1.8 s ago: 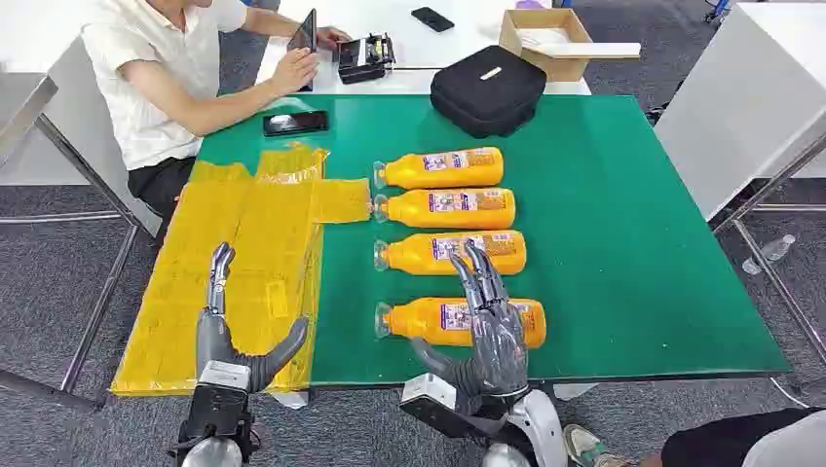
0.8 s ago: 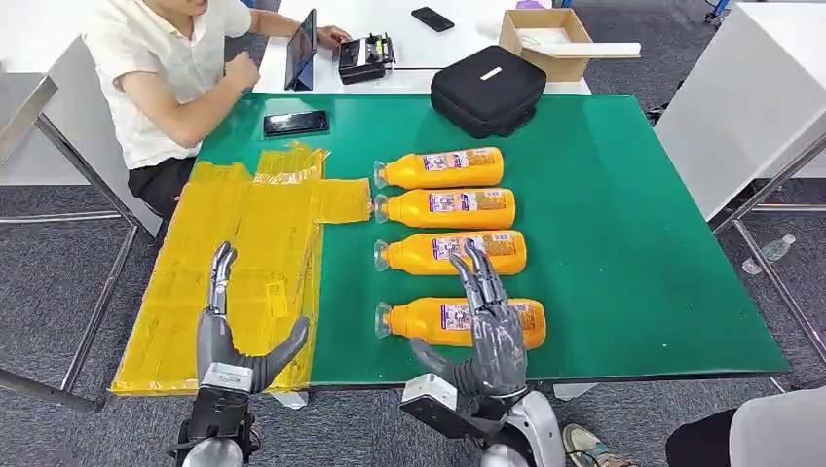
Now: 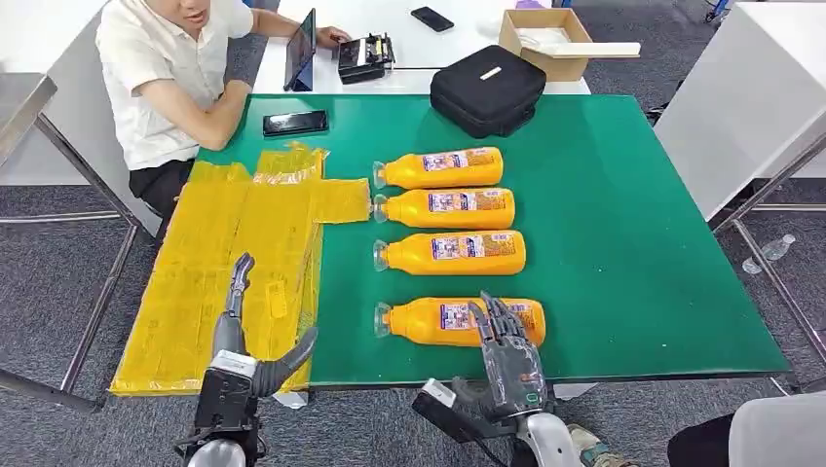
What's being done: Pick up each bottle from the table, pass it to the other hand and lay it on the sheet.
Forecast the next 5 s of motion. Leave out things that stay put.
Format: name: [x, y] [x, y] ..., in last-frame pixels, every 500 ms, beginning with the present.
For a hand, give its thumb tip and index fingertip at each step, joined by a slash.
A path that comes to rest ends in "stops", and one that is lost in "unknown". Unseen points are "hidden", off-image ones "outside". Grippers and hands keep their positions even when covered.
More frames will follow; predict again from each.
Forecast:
orange detergent bottle: [462, 321] [462, 321] [462, 321] [462, 321] [462, 321] [462, 321] [462, 319] [461, 315] [458, 312] [456, 303] [456, 299]
left robot hand: [314, 329]/[249, 254] [319, 332]/[256, 257] [320, 332]/[257, 257] [322, 332]/[259, 256] [324, 333]/[261, 255] [325, 333]/[264, 255] [329, 334]/[268, 255] [334, 335]/[275, 254] [336, 335]/[275, 253] [338, 335]/[277, 253] [329, 330]/[267, 254]
right robot hand: [456, 382]/[471, 303] [463, 391]/[479, 315] [496, 368]/[506, 293] [501, 361]/[510, 286] [505, 355]/[514, 281] [505, 355]/[516, 282] [501, 353]/[513, 281] [494, 350]/[508, 277] [488, 344]/[499, 285] [492, 339]/[499, 284] [498, 339]/[500, 285]

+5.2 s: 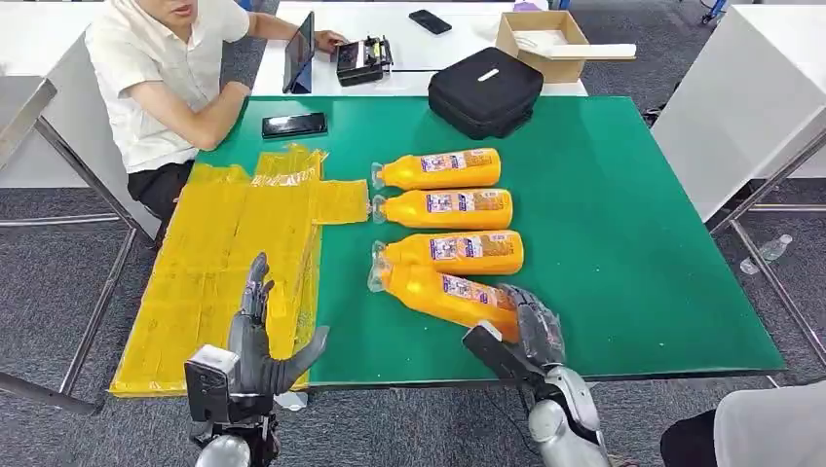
orange detergent bottle: [456, 297] [457, 284] [441, 273] [403, 262] [363, 266] [334, 275] [314, 291] [308, 287] [302, 284] [289, 275] [273, 263]
left robot hand: [325, 328]/[263, 254] [324, 327]/[270, 267] [341, 333]/[296, 273] [373, 347]/[343, 273] [382, 334]/[342, 270] [376, 319]/[335, 261] [361, 313]/[325, 255] [351, 305]/[318, 254] [341, 297]/[310, 253] [323, 291]/[298, 245] [299, 285]/[281, 231]
right robot hand: [501, 339]/[501, 285] [509, 331]/[505, 273] [498, 323]/[494, 264] [461, 313]/[461, 254] [423, 315]/[416, 258] [395, 324]/[387, 265] [382, 336]/[369, 276] [381, 341]/[374, 278] [380, 346]/[379, 280] [387, 344]/[396, 275] [399, 336]/[421, 264]

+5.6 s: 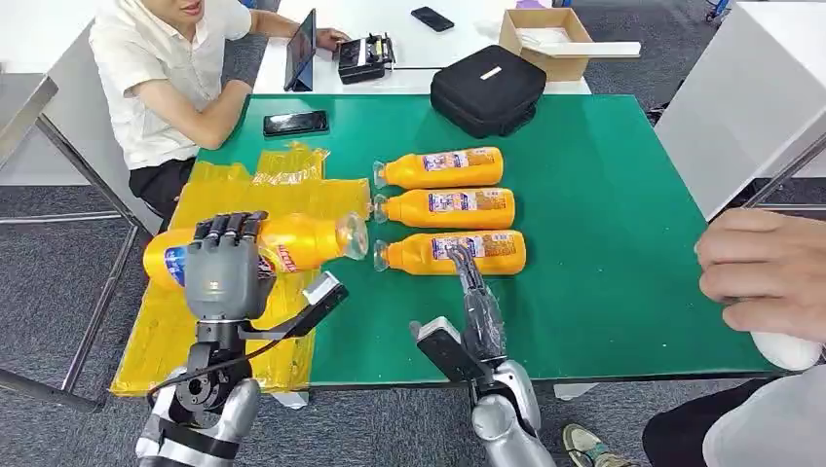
orange detergent bottle: [253, 249] [277, 282] [294, 295] [303, 286] [307, 277] [305, 280] [302, 286] [301, 285] [301, 285] [301, 285] [292, 278]
orange detergent bottle: [453, 253] [453, 253] [453, 253] [453, 253] [453, 253] [453, 253] [453, 253] [453, 253] [457, 257] [479, 279] [496, 297]
left robot hand: [271, 279]/[262, 214] [295, 301]/[293, 251] [310, 316]/[312, 265] [319, 308]/[322, 258] [325, 301]/[327, 254] [339, 309]/[340, 257] [369, 323]/[372, 260] [395, 328]/[406, 252] [410, 333]/[404, 245] [396, 329]/[371, 239] [383, 325]/[343, 233]
right robot hand: [414, 326]/[452, 250] [408, 314]/[449, 240] [403, 310]/[446, 234] [402, 310]/[442, 234] [399, 311]/[438, 235] [401, 315]/[441, 239] [411, 321]/[452, 246] [429, 322]/[469, 250] [476, 318]/[511, 251] [496, 333]/[522, 265] [515, 349]/[533, 279]
human hand on the left: [244, 85]/[250, 89] [244, 85]/[251, 89] [245, 86]/[253, 90] [248, 88]/[255, 92] [249, 90]/[256, 95] [248, 89]/[255, 94] [248, 82]/[255, 87] [265, 102]/[279, 105] [317, 266]/[352, 254] [353, 271]/[388, 261] [354, 274]/[392, 262]
operator's human hand: [731, 219]/[705, 235] [728, 226]/[702, 240] [731, 236]/[704, 252] [742, 241]/[715, 255] [749, 232]/[721, 245] outside outside outside outside outside outside

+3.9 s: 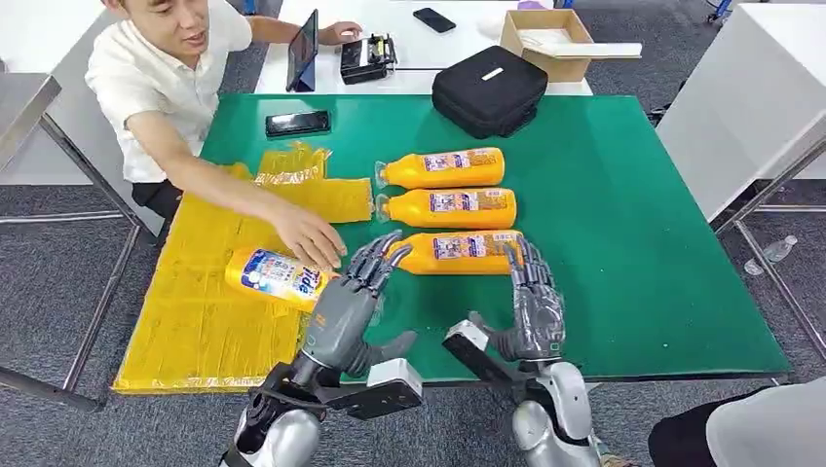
orange detergent bottle: [301, 285] [301, 285] [301, 285] [259, 248] [243, 170] stops
orange detergent bottle: [453, 253] [474, 275] [496, 297] [497, 298] [497, 298] [496, 297] [495, 291] [501, 281] [509, 279] [476, 268] [385, 241]
left robot hand: [413, 334]/[410, 246] [399, 330]/[378, 240] [385, 325]/[345, 233] [378, 324]/[337, 233] [377, 324]/[334, 232] [377, 324]/[334, 232] [377, 324]/[335, 232] [379, 325]/[337, 232] [381, 324]/[339, 232] [360, 312]/[306, 225] [310, 285]/[228, 209]
right robot hand: [472, 315]/[508, 248] [492, 330]/[520, 262] [512, 346]/[532, 276] [524, 361]/[537, 289] [533, 346]/[546, 277] [525, 329]/[537, 259] [525, 317]/[536, 252] [534, 311]/[541, 255] [550, 307]/[548, 262] [522, 301]/[518, 254] [440, 284]/[434, 230]
human hand on the left: [310, 264]/[345, 253] [346, 270]/[381, 259] [382, 276]/[417, 266] [243, 263]/[290, 246] [234, 182]/[271, 161] [233, 74]/[241, 70] [239, 75]/[245, 80] [245, 86]/[253, 92] stops

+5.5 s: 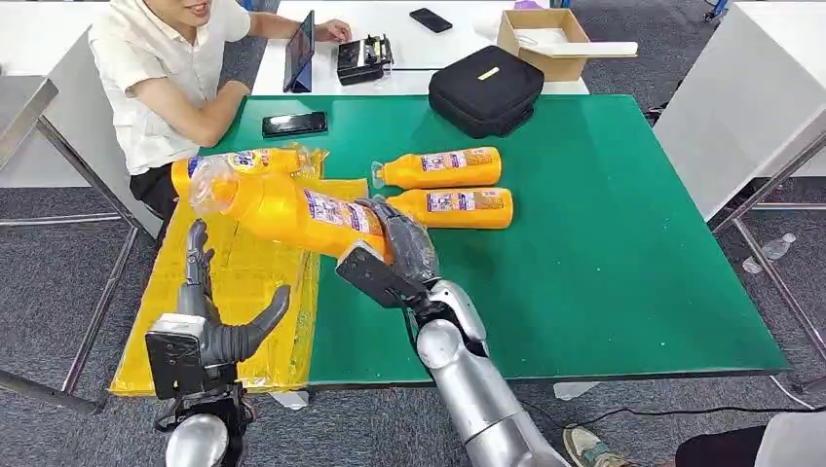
orange detergent bottle: [298, 213] [288, 208] [360, 217] [393, 236] [390, 240] [382, 246] [362, 255] [364, 255] [372, 260] [388, 263] [372, 250]
left robot hand: [284, 288]/[200, 222] [301, 294]/[227, 226] [351, 298]/[292, 220] [383, 304]/[331, 222] [386, 303]/[336, 226] [390, 300]/[341, 227] [398, 292]/[349, 212] [402, 283]/[355, 200] [407, 284]/[365, 213] [419, 290]/[372, 223] [392, 283]/[370, 208]
right robot hand: [372, 262]/[360, 200] [369, 258]/[352, 196] [420, 269]/[411, 211] [446, 287]/[441, 228] [443, 290]/[437, 230] [436, 294]/[428, 234] [415, 301]/[406, 242] [400, 303]/[398, 246] [391, 313]/[404, 256] [388, 330]/[416, 265] [436, 313]/[479, 248]

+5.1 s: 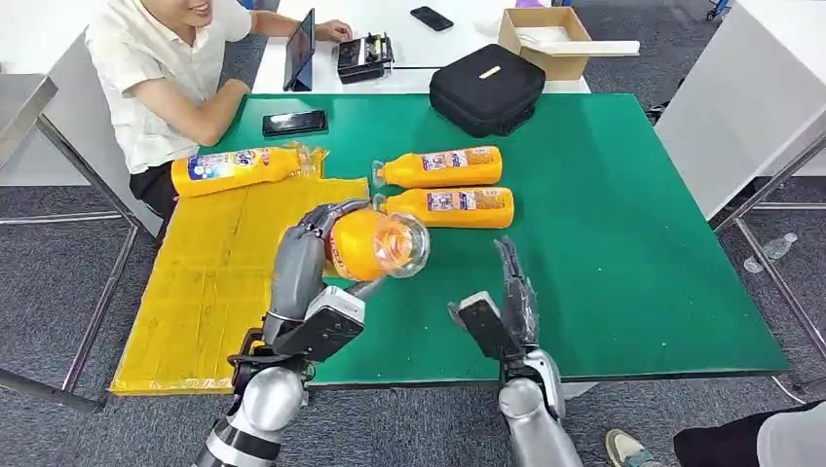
orange detergent bottle: [365, 245] [307, 245] [292, 261] [266, 275] [257, 287] [254, 293] stops
left robot hand: [381, 280]/[369, 201] [337, 280]/[338, 206] [323, 289]/[327, 228] [300, 299]/[302, 242] [292, 307]/[292, 256] [295, 308]/[292, 257] [304, 304]/[298, 250] [318, 300]/[308, 241] [339, 294]/[325, 222] [350, 291]/[323, 217] [329, 292]/[298, 222]
right robot hand: [452, 306]/[498, 241] [493, 280]/[551, 222] [474, 283]/[527, 218] [469, 286]/[519, 222] [466, 290]/[517, 226] [462, 294]/[513, 229] [458, 296]/[507, 231] [456, 301]/[502, 236] [456, 308]/[503, 243] [459, 312]/[507, 246] [462, 316]/[518, 252]
human hand on the left: [243, 84]/[250, 89] [243, 84]/[250, 89] [243, 84]/[250, 89] [243, 84]/[250, 89] [243, 84]/[250, 89] [244, 85]/[251, 90] [246, 87]/[253, 92] [247, 87]/[254, 92] [268, 90]/[278, 93] [326, 123]/[344, 119] [377, 217]/[412, 205]
operator's human hand: outside outside [817, 213]/[791, 227] [776, 218]/[749, 230] [760, 224]/[733, 236] outside outside outside outside outside outside

